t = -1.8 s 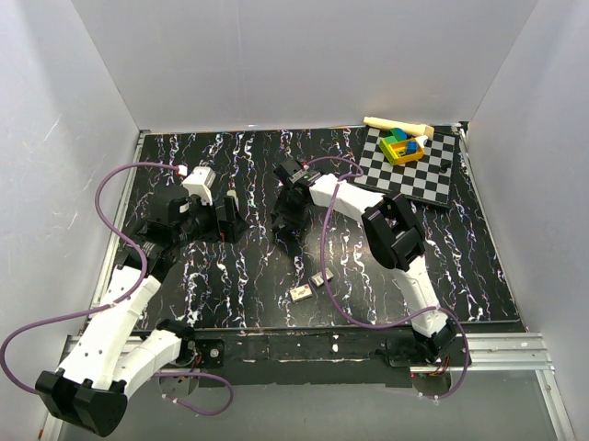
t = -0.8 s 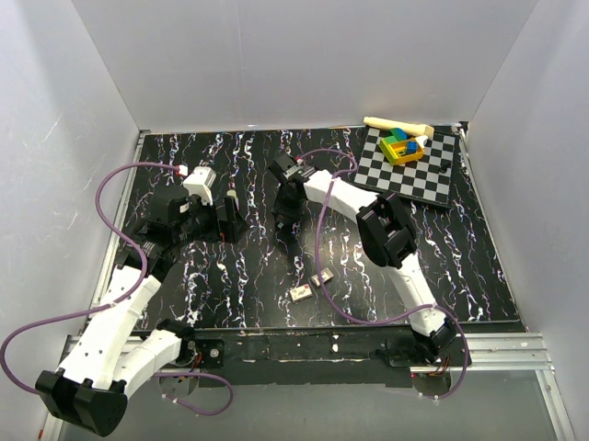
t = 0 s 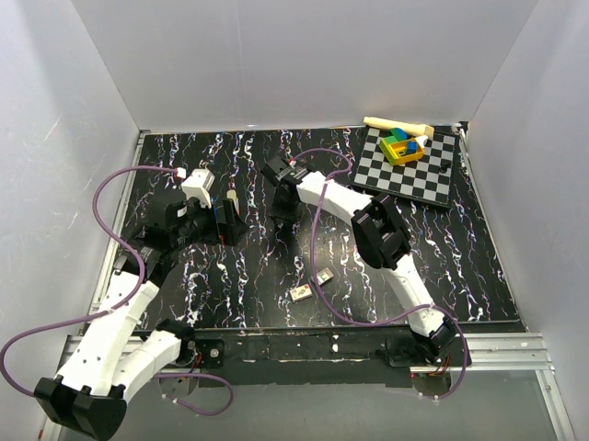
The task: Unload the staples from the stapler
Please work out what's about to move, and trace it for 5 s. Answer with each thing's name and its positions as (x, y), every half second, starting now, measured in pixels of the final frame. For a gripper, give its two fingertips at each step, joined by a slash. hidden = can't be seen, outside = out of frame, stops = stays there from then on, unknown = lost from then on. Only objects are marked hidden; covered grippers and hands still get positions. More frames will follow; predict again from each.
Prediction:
robot's right gripper: (277, 222)/(286, 225) (280, 225)/(284, 226) (281, 226)/(283, 226) (301, 230)/(304, 230) (328, 257)/(331, 257) (323, 265)/(326, 264) (321, 270)/(323, 269) (320, 274)/(323, 273) (322, 276)/(325, 276) (321, 276)/(324, 275) (318, 272)/(326, 270)

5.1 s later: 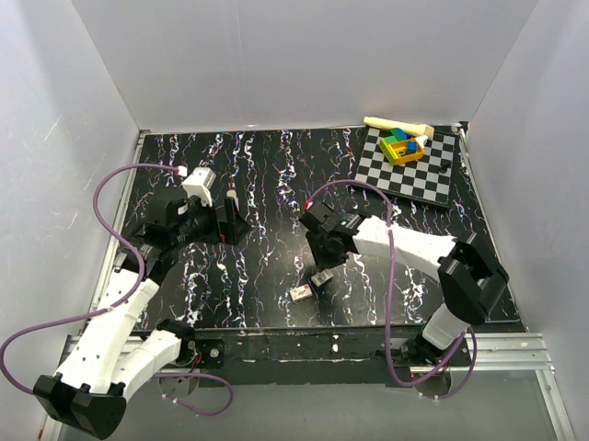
robot's left gripper: (220, 222)/(250, 226) (230, 248)/(256, 248) (255, 270)/(263, 270) (269, 284)/(270, 284) (276, 289)/(277, 289) (276, 294)/(277, 294) (276, 300)/(277, 300) (279, 302)/(280, 302) (282, 304)/(283, 304) (284, 304)/(285, 304) (288, 302)/(289, 302)
robot's right gripper: (320, 269)/(328, 266) (327, 268)/(335, 265) (329, 267)/(337, 264) (327, 267)/(334, 265) (329, 271)/(335, 269) (329, 272)/(334, 271) (331, 272)/(332, 271) (332, 273)/(332, 273) (333, 276)/(333, 276) stops

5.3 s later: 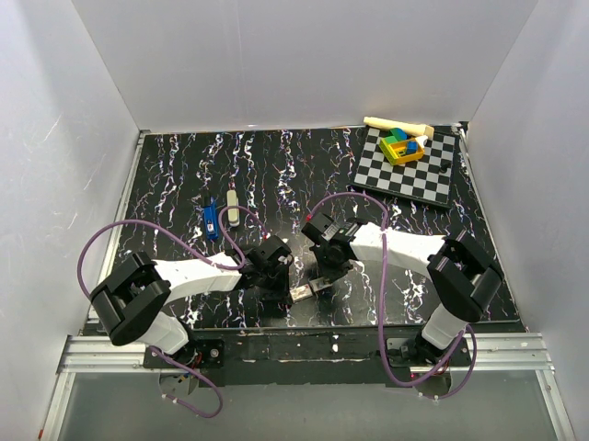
staple box inner tray: (320, 285) (319, 287) (318, 287) (315, 288) (312, 290) (312, 290) (312, 290) (312, 290) (312, 290) (309, 292) (306, 294)
robot's right gripper: (330, 280)/(330, 280) (329, 283)/(329, 283) (326, 282)/(326, 282) (323, 285)/(323, 285) (318, 289)/(318, 289) (319, 287)/(322, 286) (323, 280)/(326, 279) (326, 279)/(326, 279) (323, 282)/(323, 282) (320, 286)/(320, 286) (317, 291)/(317, 291)

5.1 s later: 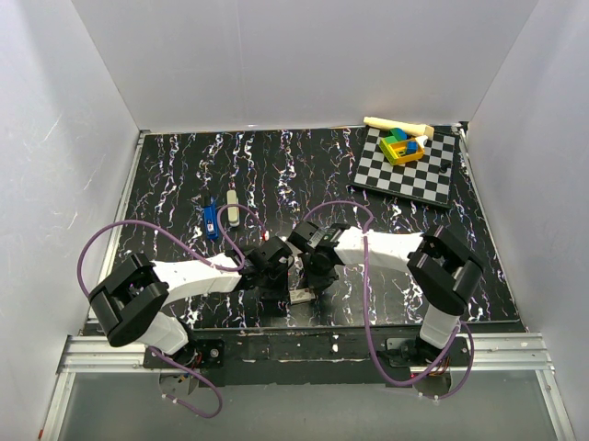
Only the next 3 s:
robot's left gripper: (287, 298)/(288, 298) (287, 298)/(288, 298) (282, 295)/(283, 295) (267, 279)/(277, 279) (245, 258)/(275, 259) (231, 229)/(269, 231) (223, 217)/(262, 220)
robot's right gripper: (315, 291)/(315, 291) (310, 294)/(310, 294) (319, 286)/(319, 286) (332, 265)/(338, 264) (337, 250)/(355, 247) (343, 237)/(373, 231) (352, 222)/(385, 216)

